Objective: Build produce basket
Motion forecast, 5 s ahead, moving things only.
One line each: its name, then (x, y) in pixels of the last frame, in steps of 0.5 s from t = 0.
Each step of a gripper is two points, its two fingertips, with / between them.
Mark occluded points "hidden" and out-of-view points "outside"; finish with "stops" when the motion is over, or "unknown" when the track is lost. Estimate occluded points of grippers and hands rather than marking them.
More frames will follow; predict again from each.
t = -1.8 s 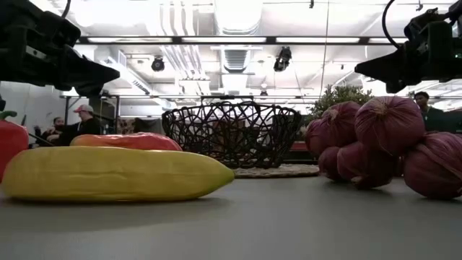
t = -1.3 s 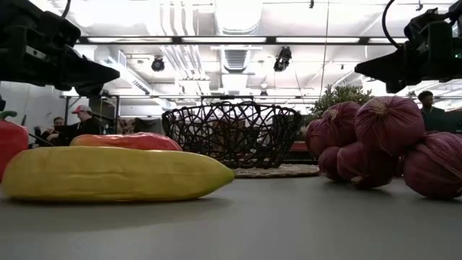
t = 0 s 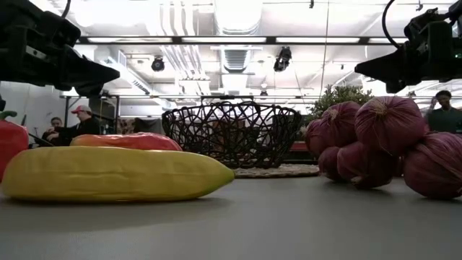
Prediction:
bunch of red onions: (388, 146) (388, 146) (388, 146) (388, 146) (388, 146) (388, 146) (388, 146) (388, 146) (388, 146) (384, 145) (351, 117)
robot's left gripper: (117, 84)/(117, 84) (117, 84)/(117, 84) (122, 64)/(122, 64) (118, 9)/(118, 9) outside outside stops
robot's right gripper: (357, 81)/(356, 82) (357, 74)/(356, 75) (359, 39)/(358, 41) (355, 46)/(354, 47) (354, 25)/(353, 26) (336, 13)/(330, 19) (326, 22)/(314, 40) (355, 84)/(341, 91) (369, 133)/(347, 132) (368, 156)/(357, 154) (358, 123)/(357, 123)

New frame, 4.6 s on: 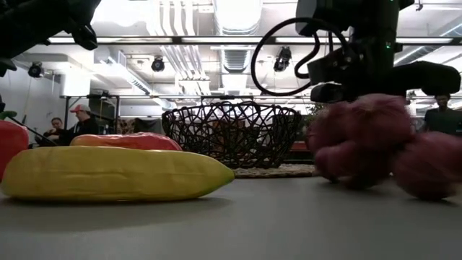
bunch of red onions: (383, 145) (343, 110) (267, 33) (227, 60) (221, 91) (221, 116) (220, 136) stops
robot's left gripper: outside outside outside outside outside outside (119, 2)/(119, 2) (135, 13)/(135, 13) outside (170, 43)/(170, 43) (142, 96)/(143, 96)
robot's right gripper: (365, 154)/(360, 153) (353, 105)/(351, 105) (280, 16)/(280, 16) (246, 61)/(247, 61) (249, 113)/(249, 113) (247, 117)/(248, 114) (253, 81)/(256, 78) (282, 30)/(281, 33) (309, 34)/(307, 35) (337, 22)/(335, 23) (340, 26)/(339, 27)

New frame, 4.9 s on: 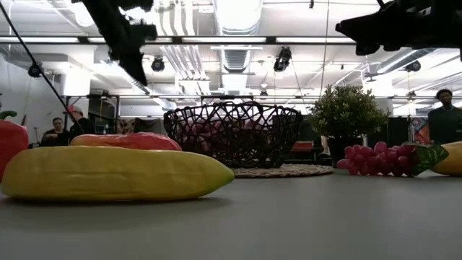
round green fruit: hidden hidden hidden hidden hidden hidden hidden hidden (145, 122) (182, 67) (215, 82)
robot's left gripper: (145, 86)/(145, 86) (139, 125)/(137, 129) (143, 140)/(139, 146) (140, 144)/(137, 148) (137, 138)/(136, 140) (146, 131)/(146, 135) (146, 137)/(145, 142) (142, 148)/(142, 153) (141, 122)/(143, 127) (179, 54)/(184, 50) (225, 60)/(230, 54)
robot's right gripper: (340, 25)/(339, 27) (341, 32)/(339, 33) (341, 33)/(339, 34) (341, 34)/(339, 35) (341, 38)/(339, 39) stops

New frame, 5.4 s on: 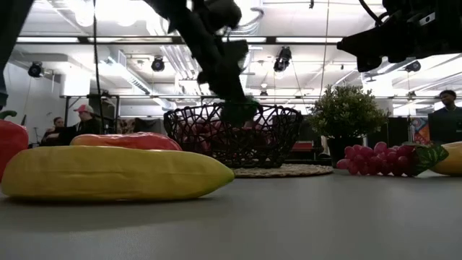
round green fruit: (239, 111) (237, 137) (245, 146) (240, 146) stops
bunch of red grapes: (391, 160) (391, 160) (391, 160) (391, 160) (391, 160) (391, 160) (392, 159) (393, 159) (390, 148) (360, 103) (301, 51)
robot's left gripper: (235, 105)/(240, 104) (231, 127)/(237, 130) (232, 121)/(238, 124) (250, 67)/(254, 63) (224, 15)/(219, 1) outside outside outside outside outside outside
robot's right gripper: (342, 43)/(340, 44) (342, 43)/(340, 45) (343, 44)/(339, 48) (344, 51)/(338, 61) (322, 49)/(318, 58) (350, 76)/(350, 84) (385, 123)/(395, 127) (387, 157)/(391, 152) (388, 152)/(388, 152) (353, 88)/(353, 88) (293, 31)/(294, 31)

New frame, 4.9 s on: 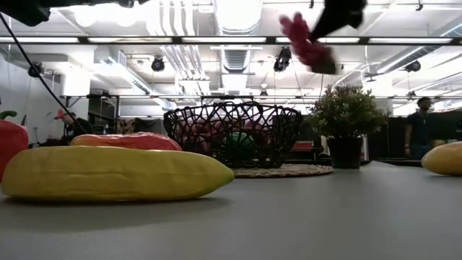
bunch of red grapes: (308, 45) (272, 72) (261, 99) (264, 113) (260, 133) stops
robot's left gripper: outside outside outside outside outside outside (141, 89)/(144, 74) (99, 142)/(85, 148) (88, 163)/(80, 170) (116, 128)/(113, 129) (223, 42)/(223, 40)
robot's right gripper: (307, 37)/(307, 37) (264, 55)/(265, 55) (268, 101)/(269, 101) (270, 102)/(274, 102) (272, 89)/(281, 89) (300, 41)/(303, 44) (338, 26)/(332, 33) (341, 37)/(335, 44) (341, 39)/(335, 45) (341, 41)/(336, 46) (343, 55)/(338, 58)

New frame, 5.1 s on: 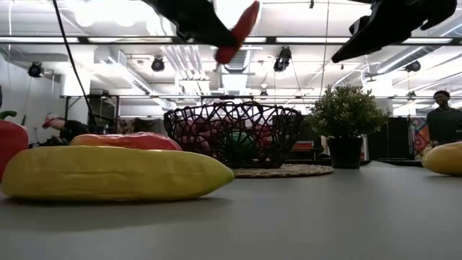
red chili pepper: (238, 35) (233, 84) (234, 99) (237, 132) (243, 151) (245, 155) stops
red bell pepper: (6, 149) (6, 149) (6, 149) (6, 149) (6, 149) (6, 149) (6, 149) (6, 149) (6, 150) (28, 129) (140, 24)
robot's left gripper: (233, 46)/(234, 45) (229, 94)/(233, 93) (228, 95)/(234, 93) (226, 96)/(237, 92) (232, 74)/(244, 67) (208, 31)/(217, 4) (19, 66)/(37, 63) outside/(7, 97) outside outside (123, 35)/(131, 13)
robot's right gripper: (339, 55)/(334, 58) (333, 40)/(327, 38) (348, 23)/(343, 23) (349, 25)/(344, 25) (349, 25)/(344, 26) (350, 28)/(345, 28) (349, 28)/(344, 28) (350, 29)/(345, 29) (350, 30)/(345, 30) (350, 30)/(345, 30) (363, 11)/(355, 11)

